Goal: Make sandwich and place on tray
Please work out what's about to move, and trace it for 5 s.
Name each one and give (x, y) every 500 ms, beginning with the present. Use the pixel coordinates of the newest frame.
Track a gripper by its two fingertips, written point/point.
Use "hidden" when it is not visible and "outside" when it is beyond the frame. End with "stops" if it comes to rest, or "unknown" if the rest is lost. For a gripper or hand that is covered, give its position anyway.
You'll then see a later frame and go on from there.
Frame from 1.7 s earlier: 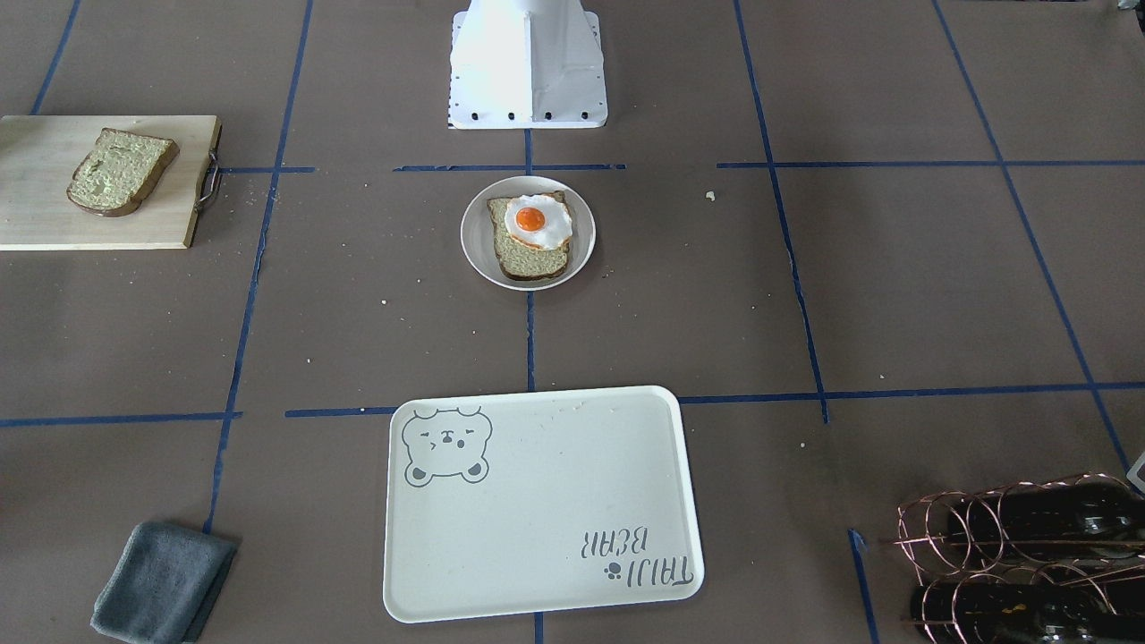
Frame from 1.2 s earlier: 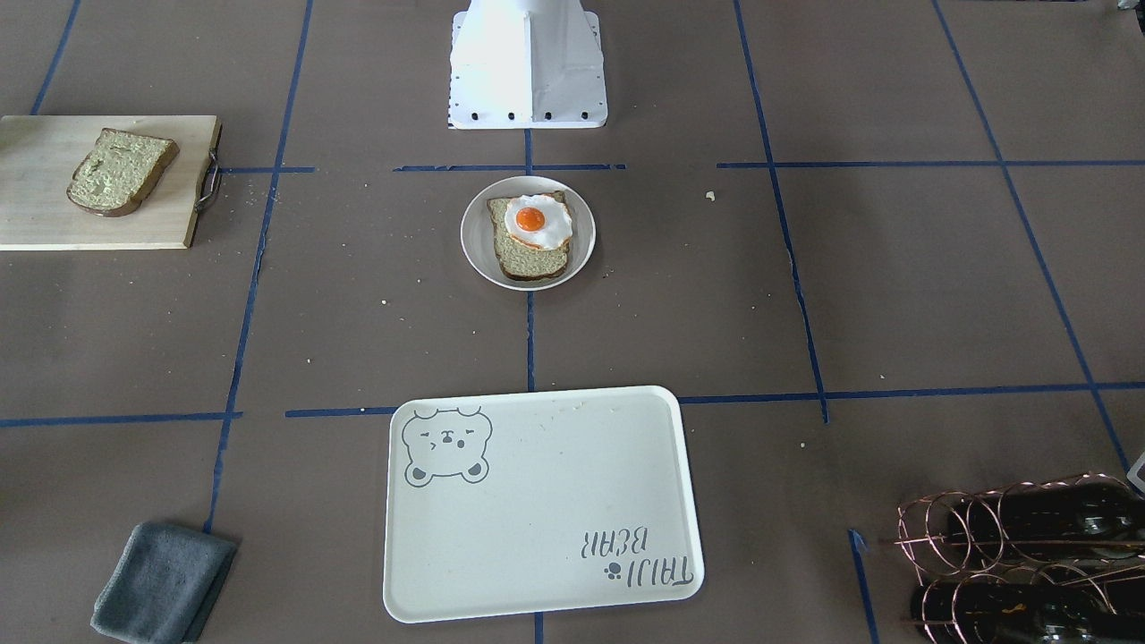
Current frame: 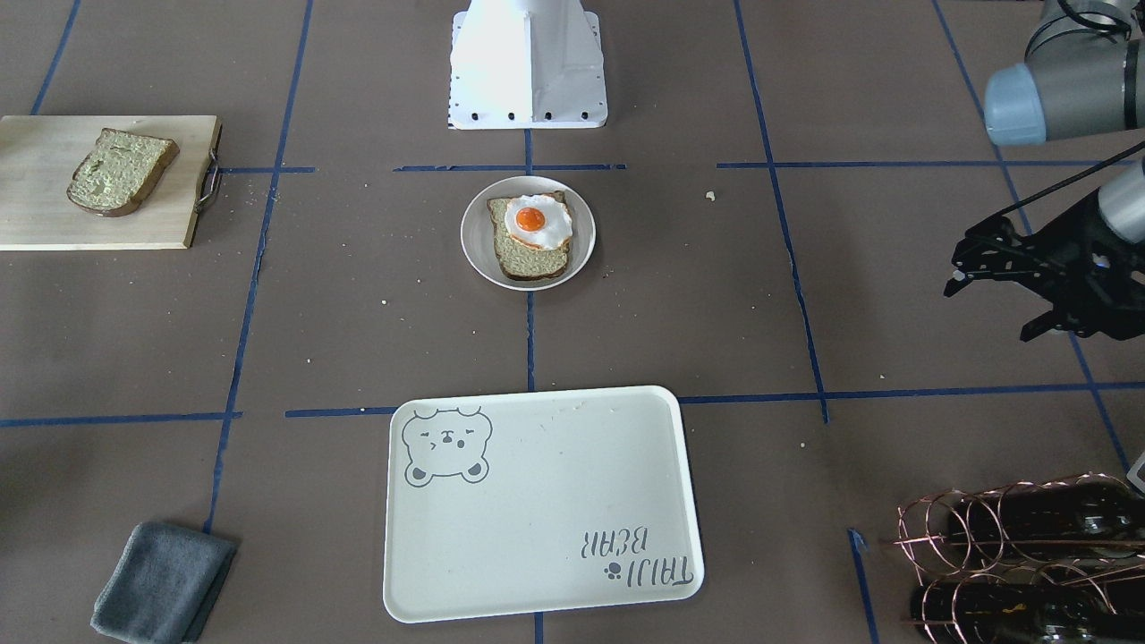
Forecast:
plain bread slice: (122, 170) (122, 170) (122, 170) (122, 170) (122, 170) (121, 170) (120, 169) (119, 167) (127, 168) (143, 173) (243, 194)
robot's left gripper: (1017, 333)/(945, 293) (886, 328)/(819, 298) (781, 300)/(717, 277) (735, 280)/(672, 259) (722, 276)/(660, 255) (718, 276)/(656, 254) (719, 276)/(656, 254) (719, 276)/(657, 254) (719, 277)/(657, 255) (713, 277)/(651, 256) (683, 274)/(624, 256)
robot's right gripper: outside outside (28, 191)/outside (89, 174)/(36, 172) (105, 171)/(55, 168) (104, 170)/(63, 167) (102, 170)/(77, 168) (99, 169)/(86, 168) (103, 168)/(96, 168) (113, 171)/(108, 172) (170, 197)/(167, 198)

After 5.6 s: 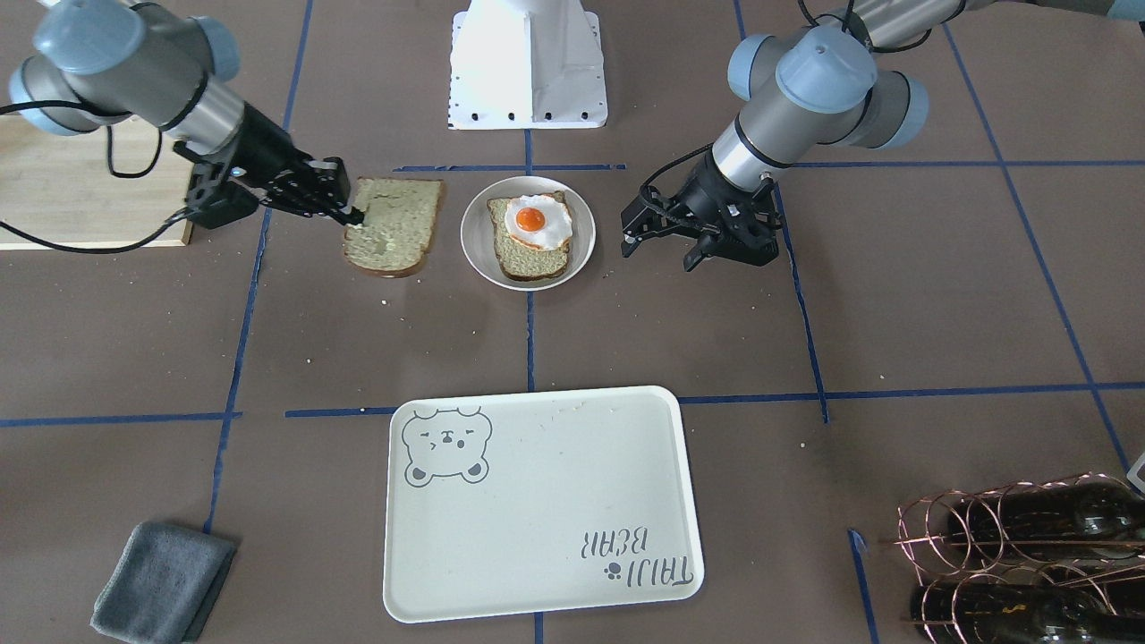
plain bread slice: (394, 225) (484, 215) (526, 215) (530, 223) (533, 229) (533, 229) (533, 229) (531, 229) (530, 240) (533, 288) (535, 336)
round white plate: (528, 233) (528, 233) (528, 233) (528, 233) (528, 233) (528, 233) (527, 233) (526, 233) (524, 243) (525, 289) (526, 335)
bread slice with fried egg: (530, 234) (530, 234) (530, 234) (530, 234) (530, 234) (530, 234) (529, 234) (527, 234) (526, 245) (524, 291) (522, 337)
robot's left gripper: (678, 270)/(621, 257) (678, 270)/(620, 257) (676, 269)/(619, 256) (668, 269)/(614, 257) (624, 248)/(590, 242) (599, 234)/(578, 230) (592, 231)/(572, 228) (587, 233)/(571, 230) (580, 230)/(571, 229) (565, 229)/(563, 229) (580, 277)/(579, 277)
robot's right gripper: (363, 223)/(359, 225) (484, 206)/(480, 208) (501, 214)/(496, 215) (509, 215)/(481, 222) (460, 238)/(400, 244) (393, 261)/(328, 267) (352, 266)/(284, 273) (332, 270)/(263, 277) (299, 275)/(229, 284) (222, 290)/(144, 302) (98, 302)/(11, 318)

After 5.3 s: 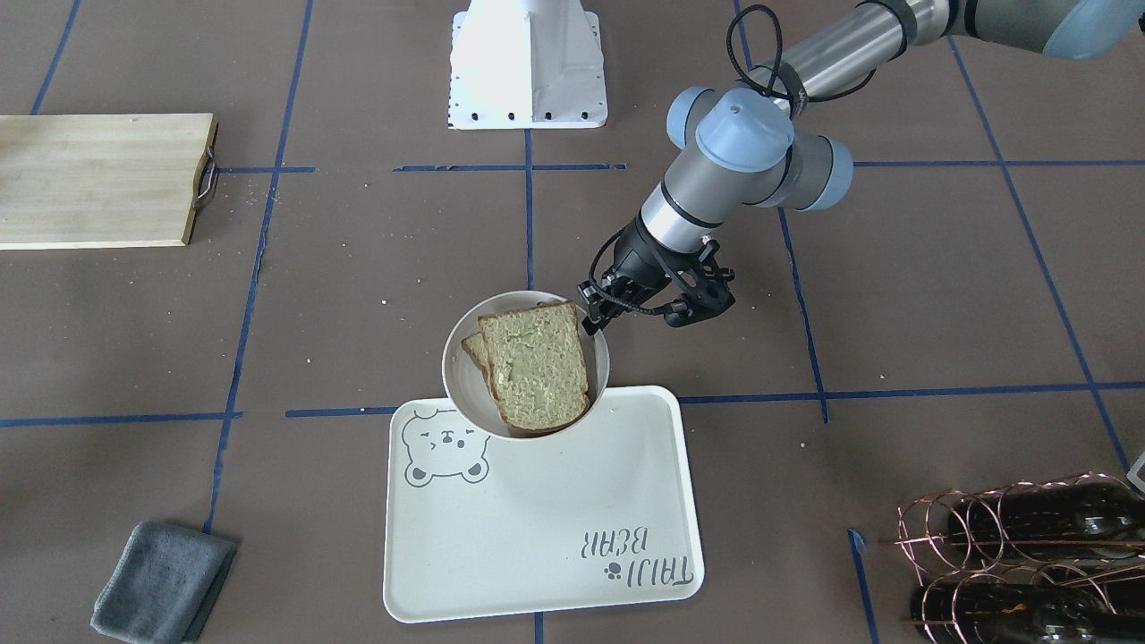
plain bread slice: (537, 367) (544, 420) (551, 472) (554, 491) stops
round white plate: (526, 365) (535, 419) (543, 472) (546, 491) stops
bread slice with fried egg: (521, 367) (528, 417) (536, 468) (538, 486) stops
robot's left gripper: (586, 332)/(584, 333) (592, 399)/(590, 400) (588, 424)/(586, 426) (592, 428)/(580, 440) (676, 380)/(632, 400) (784, 343)/(724, 348) (955, 332)/(877, 324) outside/(1058, 296) outside outside outside

